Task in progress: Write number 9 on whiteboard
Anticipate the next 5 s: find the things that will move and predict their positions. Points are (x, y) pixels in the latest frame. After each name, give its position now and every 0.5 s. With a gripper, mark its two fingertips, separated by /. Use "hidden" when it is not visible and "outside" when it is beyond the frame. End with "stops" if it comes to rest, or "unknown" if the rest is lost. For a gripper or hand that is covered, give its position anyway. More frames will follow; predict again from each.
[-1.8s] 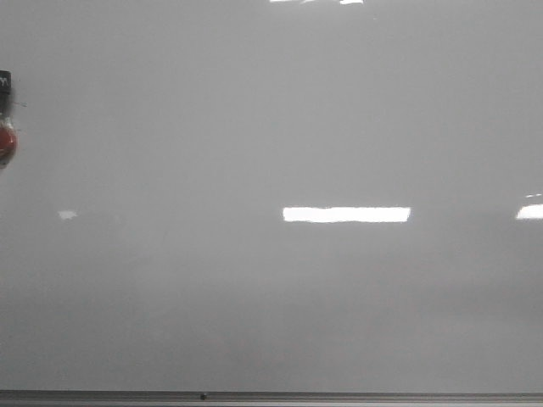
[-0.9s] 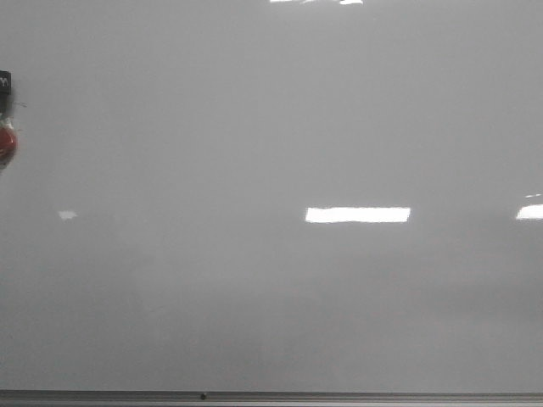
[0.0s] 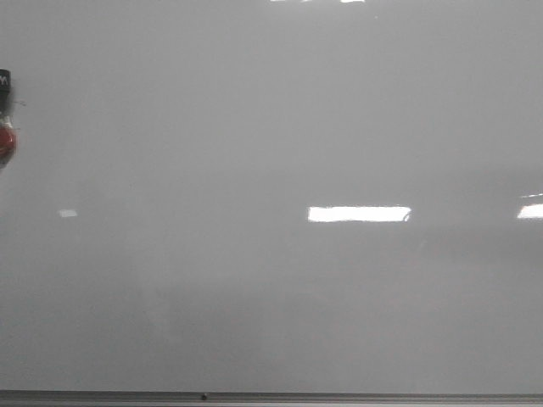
black whiteboard marker with taped red magnet: (3, 134) (3, 134) (3, 134) (3, 134) (3, 134) (2, 134) (14, 128) (140, 84) (227, 59) (242, 55) (244, 57)
left gripper: outside outside outside (6, 151)/(0, 131) (9, 158)/(10, 134) (11, 161)/(17, 135) (17, 144)/(11, 114) (132, 134)/(119, 79) (221, 113)/(201, 70) (239, 110)/(219, 69) (253, 103)/(229, 61)
right gripper: outside outside outside outside outside outside outside outside (353, 0)/(327, 0) (335, 10)/(307, 0) (325, 18)/(295, 0)

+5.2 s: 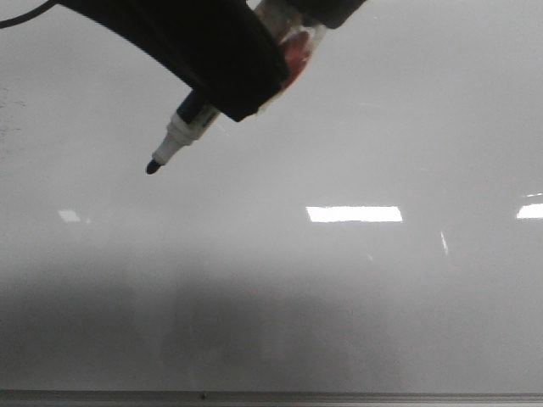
black whiteboard marker with taped red magnet: (245, 58) (384, 97) (383, 84) (371, 19) (277, 26) (309, 68) (332, 13) (328, 110) (284, 103) (218, 38) (127, 29)
left gripper: (263, 98)/(236, 56) (73, 62)/(83, 33) outside outside outside outside outside outside outside (10, 22)/(13, 0) (98, 23)/(89, 38)
right gripper: (327, 19)/(297, 0) (424, 85)/(401, 61) (414, 80)/(396, 56) (388, 15)/(376, 3) (292, 21)/(281, 7) (327, 60)/(316, 42) (352, 2)/(341, 1) (346, 97)/(335, 82) (308, 86)/(288, 65) (253, 13)/(226, 9) (179, 0)/(147, 0)

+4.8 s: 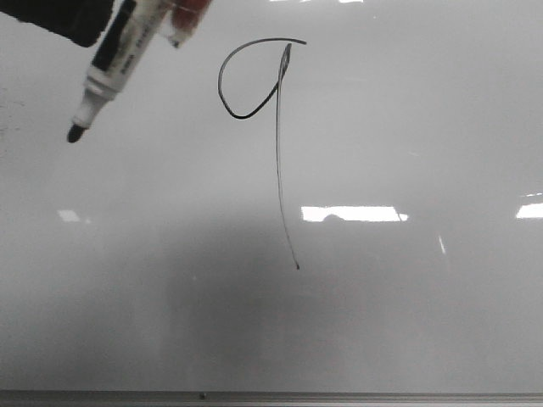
black whiteboard marker with taped red magnet: (139, 26) (109, 34) (79, 67) hidden hidden (7, 131) stops
left gripper: (95, 21)/(92, 38) (103, 25)/(84, 38) (75, 79)/(57, 64) outside outside (13, 144)/(20, 95) (17, 142)/(20, 94) outside outside outside outside
right gripper: (188, 0)/(157, 0) (164, 0)/(132, 0) (152, 5)/(121, 0) (362, 43)/(326, 13) (508, 73)/(490, 52) (518, 83)/(533, 100) stops

